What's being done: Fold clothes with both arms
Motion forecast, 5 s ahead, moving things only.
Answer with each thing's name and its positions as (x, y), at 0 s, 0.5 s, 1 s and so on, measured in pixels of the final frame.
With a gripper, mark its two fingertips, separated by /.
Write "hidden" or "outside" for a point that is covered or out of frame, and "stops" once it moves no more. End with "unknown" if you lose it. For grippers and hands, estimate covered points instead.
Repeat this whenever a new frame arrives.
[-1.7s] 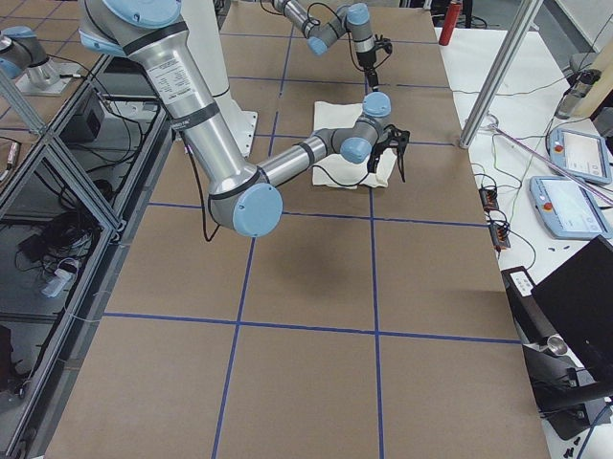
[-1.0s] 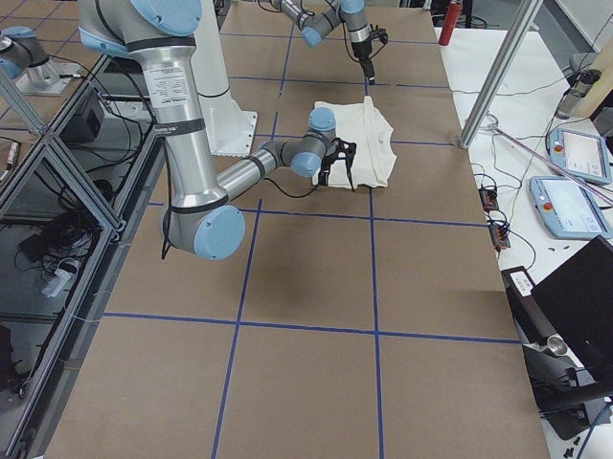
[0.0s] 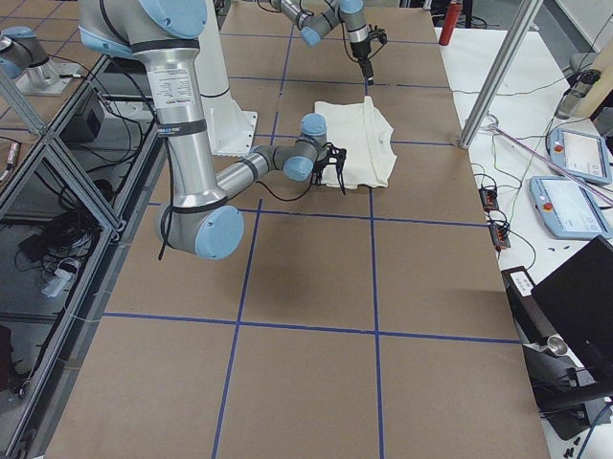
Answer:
cream white shirt: (352, 144) (324, 153) (304, 159) (299, 160) (297, 161) (297, 161) (297, 161) (302, 156) (319, 149) (343, 141) (349, 142)
robot's left gripper: (366, 77)/(370, 85) (365, 76)/(370, 84) (362, 74)/(366, 82) (341, 89)/(345, 97) (312, 106)/(318, 115) (309, 111)/(314, 118) (310, 113)/(311, 114) (323, 109)/(323, 109) (358, 104)/(358, 104) (388, 108)/(388, 108) (403, 115)/(403, 115)
robot's right gripper: (319, 180)/(318, 183) (288, 176)/(288, 177) (240, 164)/(239, 165) (257, 147)/(253, 163) (281, 140)/(274, 161) (284, 140)/(277, 162) (284, 140)/(278, 162) (285, 141)/(278, 163) (287, 145)/(280, 166) (292, 150)/(284, 172) (297, 154)/(289, 175)

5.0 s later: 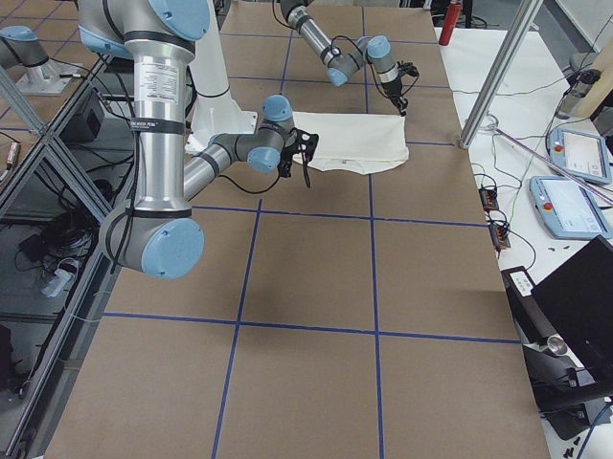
robot's left gripper: (402, 115)/(403, 115) (404, 116)/(404, 116) (405, 114)/(405, 114) (402, 110)/(407, 115) (383, 96)/(389, 105) (353, 67)/(356, 74) (343, 62)/(345, 70) (342, 62)/(345, 70) (342, 63)/(344, 71) (341, 64)/(343, 72) (338, 67)/(340, 75)
robot's right gripper: (296, 154)/(288, 175) (299, 152)/(292, 173) (300, 151)/(292, 172) (301, 150)/(294, 171) (306, 143)/(299, 162) (304, 138)/(300, 153) (296, 143)/(295, 156) (295, 148)/(296, 160) (295, 153)/(296, 164) (299, 156)/(301, 167) (301, 164)/(303, 175)

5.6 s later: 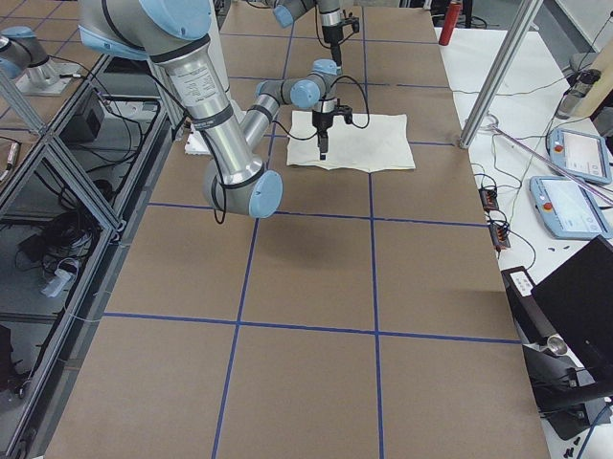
robot's left gripper: (337, 67)/(339, 75) (336, 70)/(338, 78) (316, 97)/(322, 103) (302, 105)/(310, 113) (297, 109)/(303, 117) (298, 112)/(301, 117) (297, 112)/(300, 117) (295, 113)/(298, 117) (294, 115)/(294, 115) stops
robot's right gripper: (319, 148)/(321, 160) (335, 140)/(338, 152) (330, 127)/(333, 142) (328, 124)/(330, 139) (328, 124)/(329, 140) (328, 125)/(329, 141) (328, 126)/(329, 141) (328, 126)/(330, 141) (327, 126)/(329, 141) (316, 128)/(312, 145) (304, 140)/(294, 155)

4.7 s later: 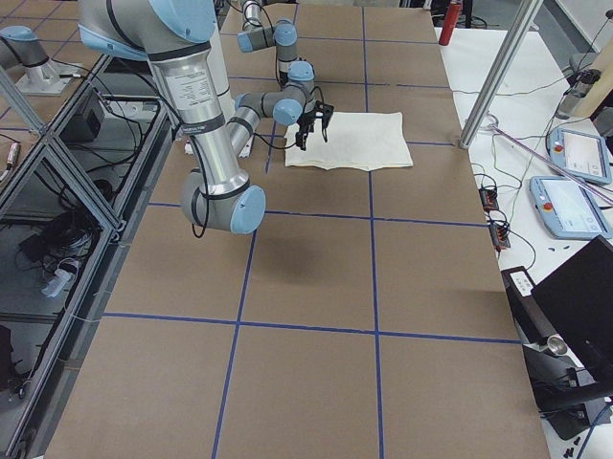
cream white shirt: (348, 141) (348, 141) (348, 141) (348, 141) (348, 141) (349, 140) (345, 139) (336, 137) (327, 136) (325, 135) (332, 137)
robot's left gripper: (291, 111)/(291, 111) (291, 111)/(291, 112) (291, 112)/(291, 112) (290, 112)/(291, 112) (291, 112)/(291, 112) (291, 112)/(291, 112) (290, 113)/(291, 113) (287, 112)/(287, 112) (270, 103)/(270, 103) (266, 95)/(266, 95) (297, 88)/(297, 88)
robot's right gripper: (311, 132)/(305, 149) (301, 143)/(291, 158) (296, 149)/(286, 164) (296, 153)/(286, 167) (297, 153)/(287, 166) (297, 153)/(290, 163) (296, 155)/(295, 156) (296, 150)/(295, 151) (273, 137)/(273, 138) (270, 132)/(269, 133) (303, 129)/(302, 130)

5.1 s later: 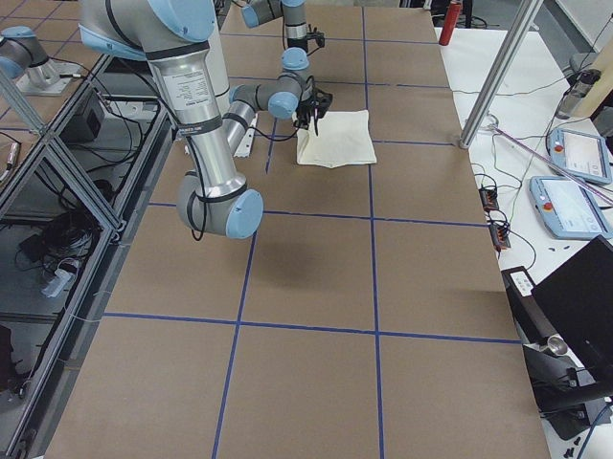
cream white shirt: (333, 137) (339, 137) (343, 137) (346, 137) stops
robot's left gripper: (305, 87)/(305, 87) (338, 91)/(338, 91) (352, 100)/(353, 100) (364, 101)/(364, 101) (371, 99)/(371, 100) (373, 94)/(378, 100) (367, 96)/(371, 101) (358, 109)/(360, 111) (353, 115)/(354, 115) (339, 115)/(338, 114) (327, 112)/(325, 110)
robot's right gripper: (311, 128)/(310, 129) (345, 137)/(344, 138) (359, 148)/(358, 149) (361, 152)/(360, 153) (374, 144)/(366, 154) (383, 139)/(372, 156) (383, 142)/(373, 161) (390, 152)/(382, 172) (393, 154)/(385, 175) stops

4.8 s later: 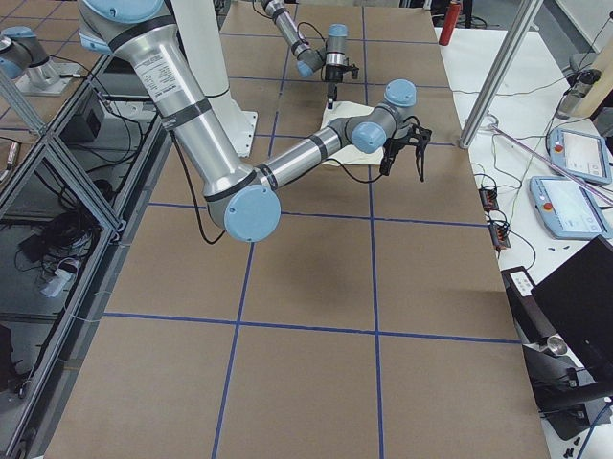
robot's left gripper: (332, 112)/(330, 110) (322, 113)/(320, 110) (321, 116)/(320, 113) (327, 119)/(325, 117) (316, 111)/(315, 108) (299, 114)/(298, 110) (297, 100)/(296, 94) (334, 63)/(331, 60) (372, 11)/(366, 20) outside outside
robot's right gripper: (394, 154)/(385, 174) (395, 154)/(386, 175) (395, 155)/(386, 175) (395, 155)/(386, 175) (395, 155)/(387, 175) (396, 156)/(387, 176) (397, 156)/(389, 176) (403, 173)/(399, 196) (394, 230)/(399, 256) (364, 277)/(371, 307) (347, 285)/(353, 316)

